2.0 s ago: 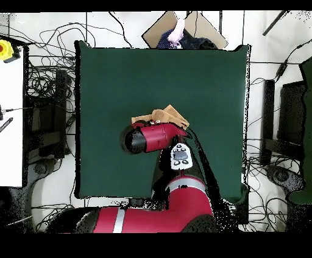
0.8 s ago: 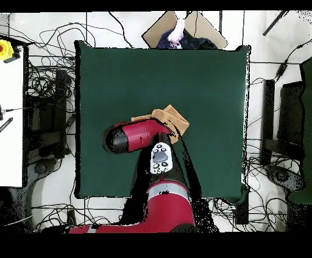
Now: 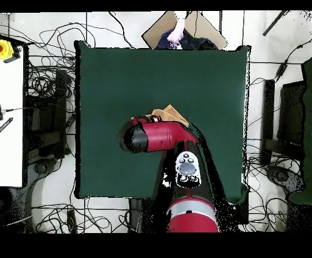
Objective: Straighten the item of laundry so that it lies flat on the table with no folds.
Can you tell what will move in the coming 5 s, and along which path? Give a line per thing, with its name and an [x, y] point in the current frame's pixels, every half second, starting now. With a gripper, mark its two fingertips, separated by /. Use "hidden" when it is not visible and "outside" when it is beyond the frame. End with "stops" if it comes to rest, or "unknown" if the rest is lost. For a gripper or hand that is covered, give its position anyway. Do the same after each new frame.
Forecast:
gripper: [145, 120]/[153, 118] [137, 117]/[146, 119] [140, 126]/[147, 131] [150, 130]/[157, 135] [157, 123]/[163, 128] [145, 115]/[152, 121] [133, 108]/[140, 114] [133, 115]/[140, 121] [147, 115]/[155, 121] [174, 110]/[181, 116] [169, 116]/[175, 121]

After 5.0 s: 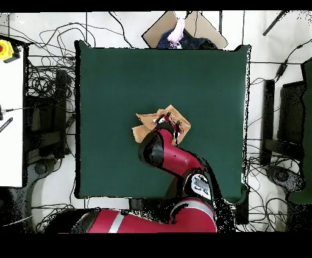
tan towel: [163, 127] [163, 127] [162, 128] [162, 128] [159, 137] [166, 135] [168, 134] [169, 133] [169, 132] [168, 131] [161, 130]
gripper: [169, 115]/[176, 121] [158, 116]/[165, 122] [153, 117]/[160, 122] [149, 122]/[155, 127] [147, 150]/[154, 154] [162, 148]/[165, 149] [165, 147]/[165, 147] [162, 145]/[162, 145] [161, 138]/[161, 138] [158, 135]/[158, 135] [142, 132]/[142, 132]

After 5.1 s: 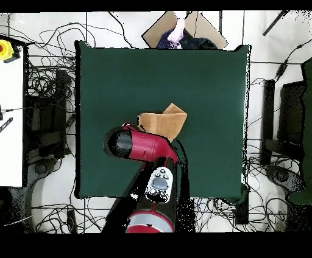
tan towel: [160, 129] [141, 127] [123, 123] [109, 118] [106, 114] [106, 113] [106, 113] [106, 114] [112, 116] [116, 118] [117, 118]
gripper: [138, 131]/[138, 131] [117, 131]/[117, 131] [92, 125]/[92, 125] [77, 112]/[77, 112] [79, 105]/[87, 110] [88, 96]/[96, 102] [93, 96]/[101, 102] [108, 107]/[116, 112] [120, 116]/[127, 120] [127, 115]/[134, 118] [130, 115]/[130, 115]

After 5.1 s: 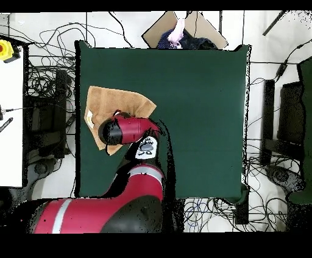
tan towel: [117, 118] [141, 128] [171, 145] [176, 151] [175, 150] [175, 150] [175, 149] [175, 149] [176, 149] [180, 147] [182, 147]
gripper: [130, 116]/[130, 116] [156, 128]/[156, 128] [187, 149]/[187, 149] [188, 153]/[188, 153] [187, 151]/[195, 152] [172, 141]/[181, 142] [153, 134]/[161, 135] [149, 130]/[156, 130] [152, 128]/[158, 128] [164, 123]/[164, 123] [166, 121]/[166, 121]

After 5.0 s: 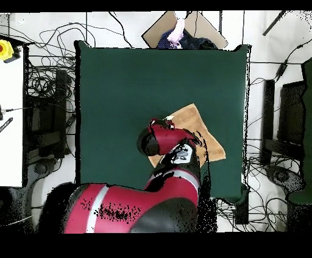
tan towel: [182, 147] [182, 147] [178, 146] [168, 142] [155, 138] [145, 140] [141, 147] [138, 148] stops
gripper: [166, 121]/[166, 121] [166, 120]/[166, 120] [161, 120]/[161, 120] [144, 118]/[144, 118] [126, 119]/[126, 119] [112, 128]/[112, 128] [107, 142]/[107, 142] [99, 146]/[105, 148] [93, 141]/[102, 143] [106, 127]/[115, 129] [130, 127]/[138, 129]

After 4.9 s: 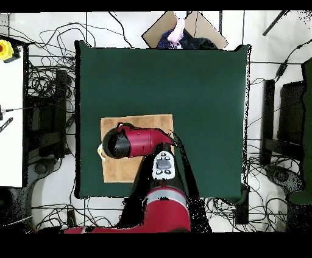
tan towel: [138, 148] [139, 148] [139, 147] [139, 147] [140, 145] [144, 135] [149, 125] stops
gripper: [131, 127]/[139, 129] [140, 135]/[148, 136] [141, 133]/[149, 134] [141, 133]/[149, 133] [142, 132]/[150, 132] [147, 116]/[155, 117] [156, 113]/[164, 115] [165, 147]/[173, 151] [167, 121]/[174, 125] [165, 106]/[173, 109] [160, 108]/[168, 110]

